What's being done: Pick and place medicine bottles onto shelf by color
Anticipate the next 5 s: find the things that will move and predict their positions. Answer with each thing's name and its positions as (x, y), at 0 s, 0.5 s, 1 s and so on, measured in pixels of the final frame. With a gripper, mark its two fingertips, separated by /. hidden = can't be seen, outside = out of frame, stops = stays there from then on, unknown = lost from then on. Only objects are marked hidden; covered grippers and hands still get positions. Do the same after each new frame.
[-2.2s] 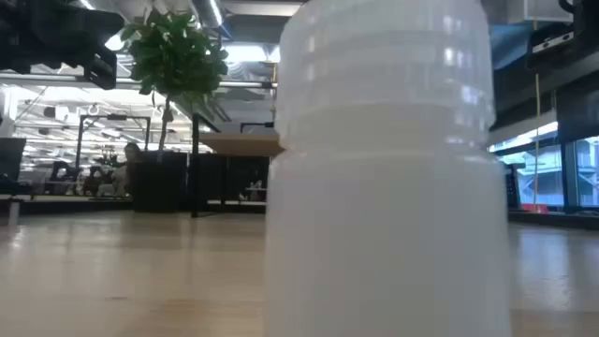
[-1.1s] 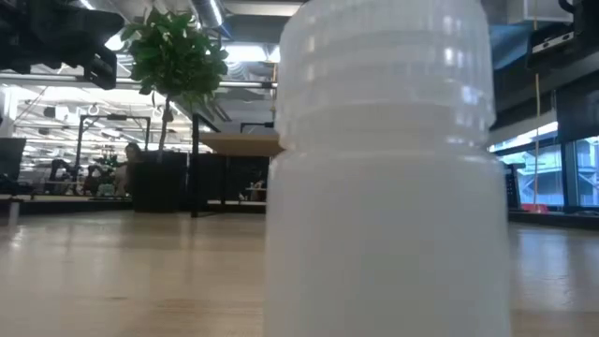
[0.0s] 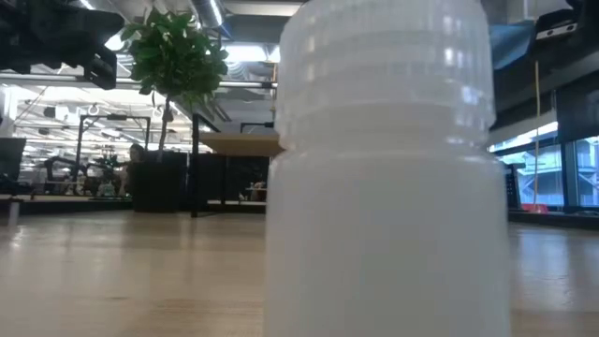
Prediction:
robot's left gripper: (121, 22)/(121, 22) (121, 22)/(121, 22) outside outside (119, 20)/(119, 20) (121, 21)/(121, 21) (125, 15)/(125, 15) (137, 20)/(137, 20) outside (220, 27)/(220, 27) (215, 41)/(215, 33)
robot's right gripper: outside outside outside (524, 18)/(521, 20) (506, 2)/(503, 4) (492, 4)/(490, 7) outside stops

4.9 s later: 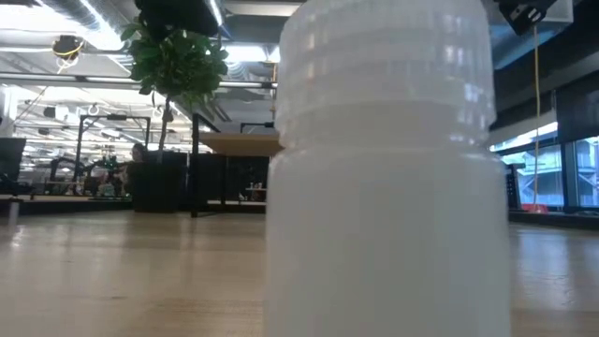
robot's left gripper: (217, 35)/(217, 31) (209, 50)/(202, 23) (183, 67)/(163, 38) (81, 89)/(78, 63) (32, 96)/(2, 80) (13, 109)/outside outside outside (2, 176)/outside outside (3, 180)/outside

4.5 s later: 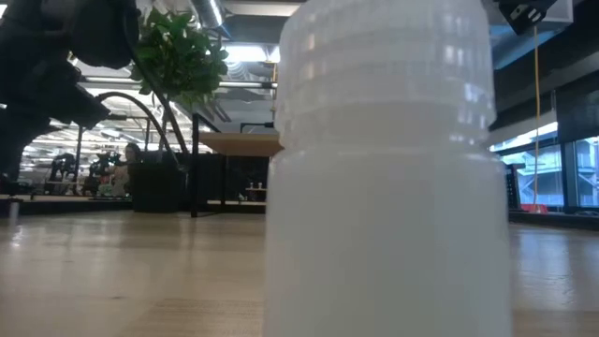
small translucent medicine bottle: hidden hidden hidden hidden hidden (4, 139) (54, 109) (150, 96) (214, 127) (232, 156) (236, 176)
robot's left gripper: outside (3, 180)/outside outside outside outside outside (47, 101)/(39, 101) (151, 98)/(147, 96) (224, 136)/(220, 135) (223, 173)/(217, 174) (232, 178)/(227, 178)

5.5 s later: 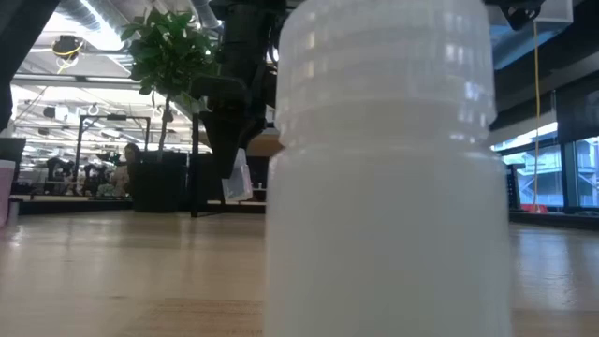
small translucent medicine bottle: (236, 175) (232, 175) (229, 182) (226, 188) (218, 176) (248, 122) (272, 87) (266, 94) (258, 99) (250, 111) (246, 113)
robot's left gripper: (232, 178)/(226, 178) (228, 178)/(223, 178) (229, 184)/(225, 185) (219, 193)/(215, 195) (212, 174)/(209, 174) (237, 111)/(236, 108) (266, 86)/(270, 83) (258, 92)/(262, 90) (251, 97)/(257, 95) (244, 109)/(249, 108) (238, 115)/(244, 114)
robot's right gripper: outside (470, 7)/(469, 9) stops

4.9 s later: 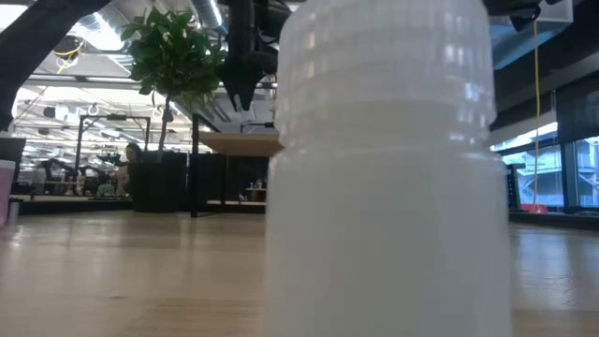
small translucent medicine bottle: (246, 113) (247, 114) (250, 113) (260, 101) (243, 86) (239, 82) (227, 106) (221, 118) stops
robot's left gripper: (239, 111)/(246, 111) (240, 115)/(246, 114) (244, 113)/(250, 111) (255, 102)/(259, 99) (237, 89)/(239, 84) (233, 89)/(237, 86) (223, 109)/(225, 108) (216, 124)/(215, 124) (215, 125)/(214, 124) (214, 127)/(212, 125) (218, 113)/(216, 113)

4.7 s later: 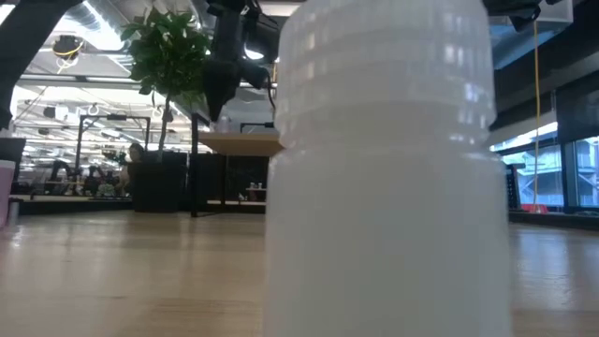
robot's left gripper: (216, 123)/(214, 121) (218, 105)/(217, 103) (218, 71)/(222, 69) (192, 85)/(197, 88) (204, 85)/(203, 89) (211, 84)/(211, 84) (211, 109)/(211, 109) (210, 119)/(210, 119) (217, 118)/(217, 118) (221, 117)/(221, 117) (223, 117)/(223, 117)

